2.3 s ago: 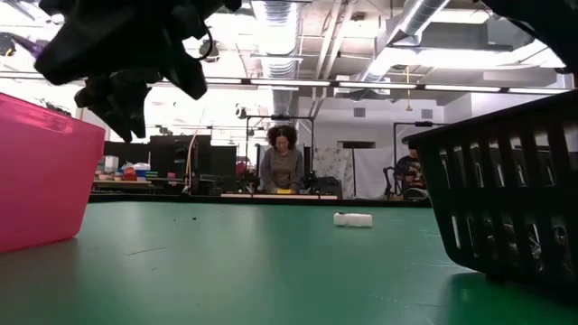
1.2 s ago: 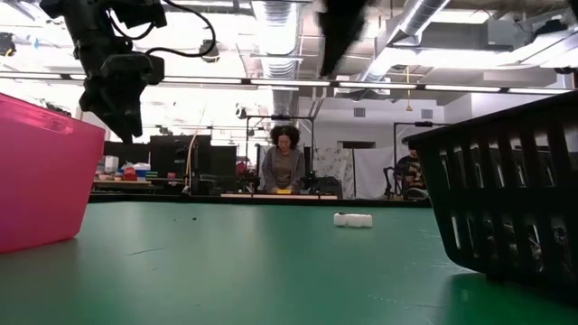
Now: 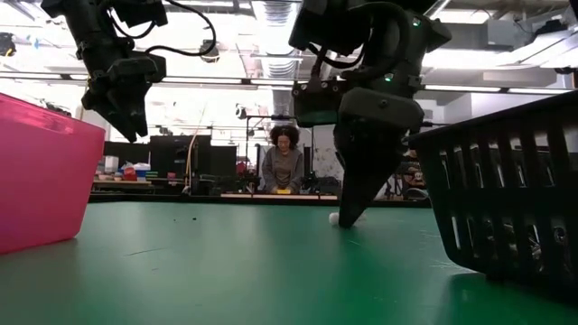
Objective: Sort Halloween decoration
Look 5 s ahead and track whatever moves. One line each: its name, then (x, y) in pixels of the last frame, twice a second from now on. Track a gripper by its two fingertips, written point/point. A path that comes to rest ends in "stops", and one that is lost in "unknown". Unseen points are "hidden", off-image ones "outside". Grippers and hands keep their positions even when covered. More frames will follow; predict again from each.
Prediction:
small white cylindrical decoration: (348, 219) (378, 186) (489, 60) hidden hidden hidden hidden hidden hidden hidden hidden
robot's left gripper: (133, 141)/(142, 136) (133, 141)/(142, 136) (143, 138)/(154, 133) (143, 138)/(156, 132) (142, 138)/(156, 132) (148, 133)/(164, 121) outside outside (163, 18)/outside (160, 51)/(148, 22) (140, 41)/(123, 8)
robot's right gripper: (343, 230)/(344, 229) (356, 196)/(356, 197) (550, 39)/(547, 44) outside outside outside outside outside outside/(454, 7) (464, 50)/(460, 68) (465, 50)/(463, 68)

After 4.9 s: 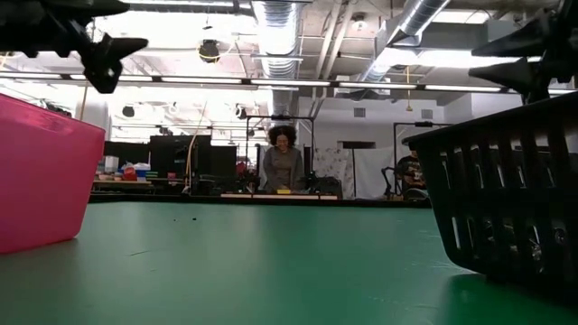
robot's left gripper: (146, 40)/(130, 8) (144, 77)/(136, 50) (149, 96)/(145, 74) stops
robot's right gripper: (462, 57)/(461, 75) (472, 49)/(469, 66) (472, 88)/(471, 101) (473, 93)/(473, 103) stops

